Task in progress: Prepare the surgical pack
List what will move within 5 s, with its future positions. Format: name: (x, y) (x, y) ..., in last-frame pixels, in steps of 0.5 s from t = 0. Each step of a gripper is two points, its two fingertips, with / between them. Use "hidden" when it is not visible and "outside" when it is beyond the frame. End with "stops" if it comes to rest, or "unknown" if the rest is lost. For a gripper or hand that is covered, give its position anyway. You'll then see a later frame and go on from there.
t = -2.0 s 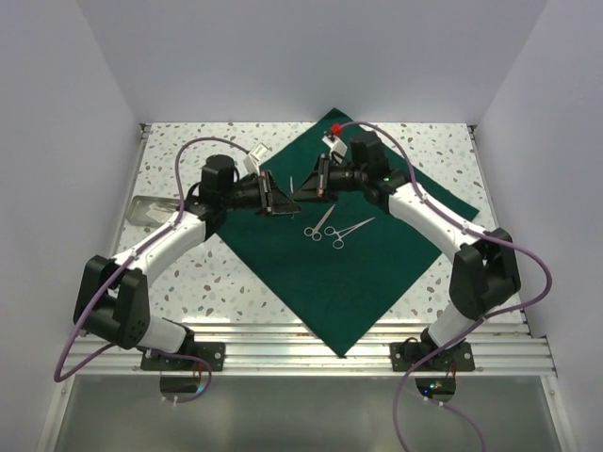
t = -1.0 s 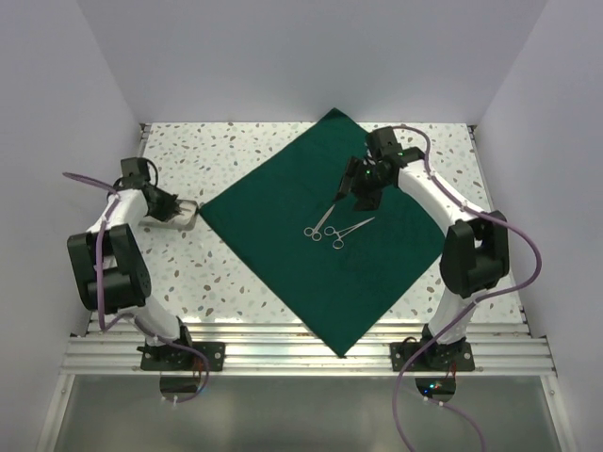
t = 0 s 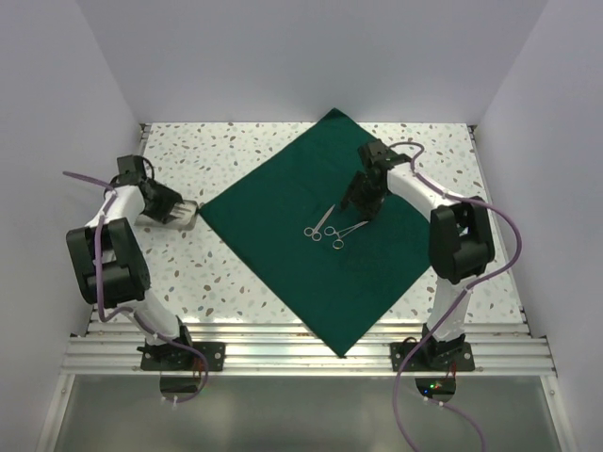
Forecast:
robot's left gripper: (176, 216)/(183, 203) (219, 202)/(231, 193) (228, 193)/(240, 186) (244, 193)/(261, 187) (297, 207)/(311, 206) (296, 209)/(313, 210) (290, 203)/(308, 203) (285, 200)/(302, 199) (285, 203)/(302, 203) (288, 207)/(304, 207) (300, 217)/(314, 217)
robot's right gripper: (343, 212)/(357, 220) (349, 222)/(360, 230) (355, 227)/(358, 229) (354, 227)/(356, 228) (347, 215)/(347, 215) (339, 212)/(349, 217) (337, 224)/(352, 234) (341, 228)/(349, 233) (346, 231)/(349, 233) (345, 222)/(348, 223) (324, 205)/(331, 207)

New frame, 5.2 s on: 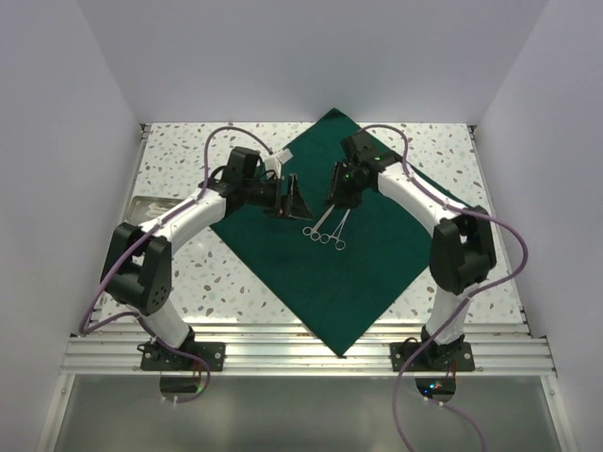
ring-handled steel forceps: (337, 230) (337, 230) (338, 229) (340, 227) (339, 221) (324, 216) (309, 211) (287, 206) (212, 201) (175, 201) (173, 206)
robot's left gripper: (297, 217)/(312, 216) (295, 217)/(311, 217) (296, 219)/(312, 218) (295, 221)/(311, 220) (298, 219)/(313, 219) (305, 218)/(317, 218) (304, 214)/(315, 212) (309, 219)/(309, 219) (198, 193)/(198, 193) (170, 199)/(170, 199) (173, 200)/(173, 200)
robot's right gripper: (326, 205)/(335, 207) (336, 219)/(349, 221) (339, 222)/(345, 223) (343, 221)/(344, 221) (340, 211)/(340, 211) (308, 201)/(309, 201) (302, 203)/(303, 203) (300, 200)/(303, 201) (328, 200)/(345, 205) (325, 209)/(342, 214) (321, 208)/(338, 212)

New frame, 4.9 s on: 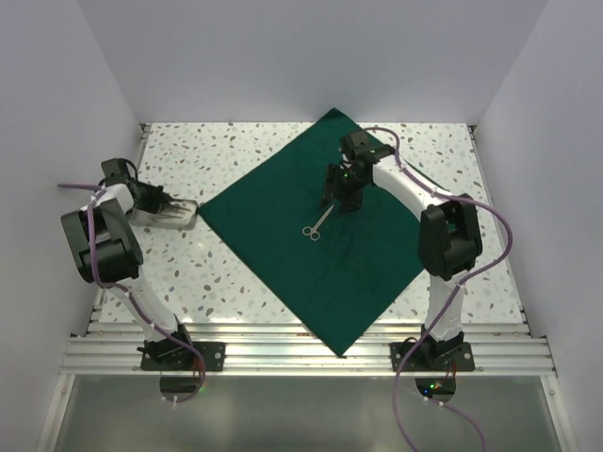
steel scissors: (318, 223) (318, 223) (318, 223) (318, 223) (318, 223) (319, 224) (320, 223) (315, 213) (286, 199) (190, 177) (173, 202)
robot's left gripper: (173, 200)/(173, 200) (173, 211)/(176, 196) (164, 216)/(169, 197) (176, 207)/(187, 192) (181, 205)/(193, 191) (207, 193)/(224, 183) (271, 201)/(285, 196) (304, 215)/(314, 212) (308, 209)/(308, 209) (182, 180)/(182, 180) (176, 204)/(176, 204)
robot's right gripper: (321, 208)/(338, 212) (318, 203)/(335, 209) (323, 207)/(339, 215) (318, 215)/(330, 220) (320, 216)/(326, 220) (323, 218)/(325, 219) (324, 213)/(326, 214) (314, 201)/(317, 201) (309, 190)/(319, 193) (329, 188)/(344, 194) (335, 189)/(350, 194)

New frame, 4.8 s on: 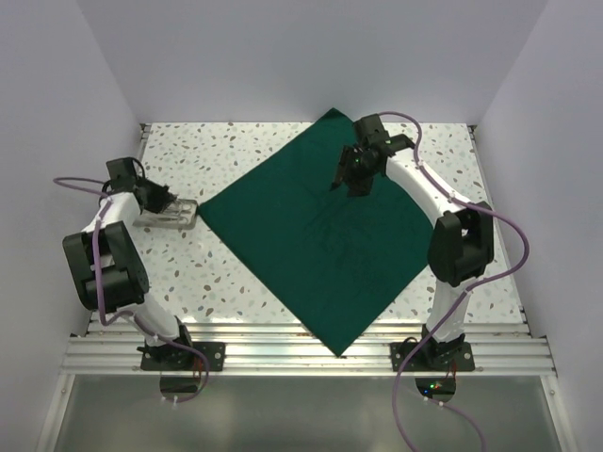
metal instrument tray: (162, 213) (162, 213) (162, 213) (162, 213) (162, 213) (163, 212) (177, 209) (277, 193) (299, 205) (316, 220) (320, 224)
steel scissors: (171, 199) (176, 208) (176, 209) (176, 209) (176, 209) (175, 210) (187, 210) (281, 199) (302, 212) (316, 226) (320, 231)
ring-handled steel forceps: (173, 211) (173, 211) (173, 211) (173, 211) (173, 211) (172, 212) (185, 211) (281, 199) (302, 211) (318, 226) (322, 230)
slim steel tweezers: (173, 211) (173, 211) (173, 211) (173, 211) (173, 211) (172, 212) (184, 211) (275, 200) (296, 210) (310, 223) (314, 227)
robot's left gripper: (174, 198)/(174, 198) (174, 206)/(174, 206) (173, 217)/(177, 200) (165, 224)/(169, 210) (162, 226)/(165, 217) (164, 227)/(164, 227) (169, 220)/(169, 220) (267, 203)/(267, 203) (302, 215)/(302, 215) (301, 226)/(311, 227) (275, 212)/(288, 213)
robot's right gripper: (332, 189)/(348, 194) (335, 189)/(350, 195) (336, 196)/(351, 202) (329, 208)/(345, 214) (328, 209)/(344, 214) (328, 209)/(344, 214) (329, 209)/(346, 214) (355, 209)/(372, 215) (367, 224)/(383, 231) (347, 215)/(363, 220) (334, 207)/(346, 211)

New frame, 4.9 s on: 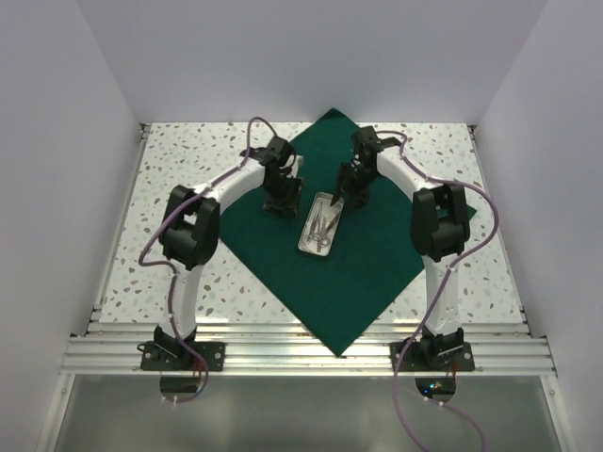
green surgical drape: (337, 223) (337, 223) (337, 223) (337, 223) (332, 224) (327, 224) stops
steel scissors: (320, 231) (317, 230) (313, 229) (314, 231) (313, 227) (312, 222) (312, 219) (315, 219) stops
ring-handled steel forceps: (322, 230) (319, 229) (315, 228) (315, 230) (315, 226) (314, 221) (314, 218) (317, 218) stops
slim steel tweezers: (315, 227) (313, 226) (310, 224) (313, 227) (313, 222) (313, 216) (313, 213) (317, 214) stops
robot's left gripper: (283, 216)/(297, 217) (244, 211)/(249, 210) (230, 219)/(232, 217) (220, 224)/(221, 223) (207, 229)/(208, 228) (205, 231)/(206, 231) (204, 232)/(206, 230) (204, 232)/(207, 229) (204, 232)/(209, 229) (203, 232)/(212, 226) (197, 228)/(206, 222)
robot's right gripper: (333, 205)/(346, 211) (335, 208)/(345, 213) (335, 214)/(337, 216) (343, 228)/(343, 228) (348, 231)/(348, 231) (340, 226)/(340, 227) (337, 228)/(337, 228) (340, 229)/(340, 229) (345, 227)/(346, 229) (344, 206)/(359, 229) (344, 331)/(367, 323)

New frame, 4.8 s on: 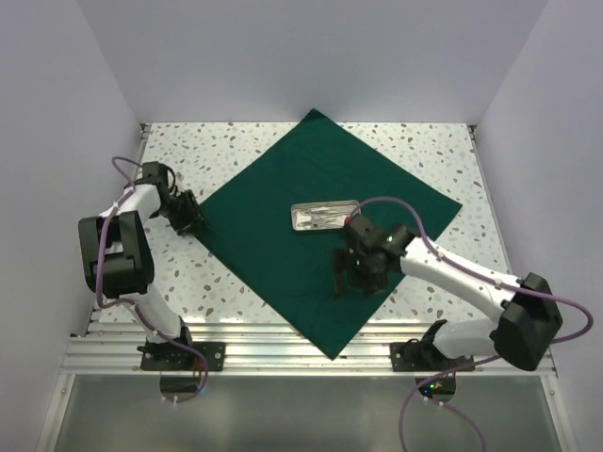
green surgical drape: (323, 224) (323, 224) (323, 224) (322, 217) (320, 209) (319, 202) (319, 198) (319, 198) (319, 198) (319, 198) (324, 197)
robot's left gripper: (200, 232)/(209, 226) (193, 230)/(203, 224) (194, 239)/(204, 234) (193, 241)/(203, 235) (173, 217)/(184, 211) (179, 217)/(190, 210) (178, 207)/(192, 198) (171, 211)/(188, 200) (177, 225)/(195, 214) (183, 230)/(196, 222) (191, 215)/(191, 215)
robot's right gripper: (337, 295)/(364, 293) (325, 365)/(345, 352) (322, 356)/(335, 348) (332, 344)/(332, 344) (330, 244)/(330, 244) (323, 165)/(323, 165) (322, 176)/(323, 176) (315, 182)/(332, 181) (322, 182)/(346, 180) (333, 189)/(360, 188) (346, 198)/(374, 199)

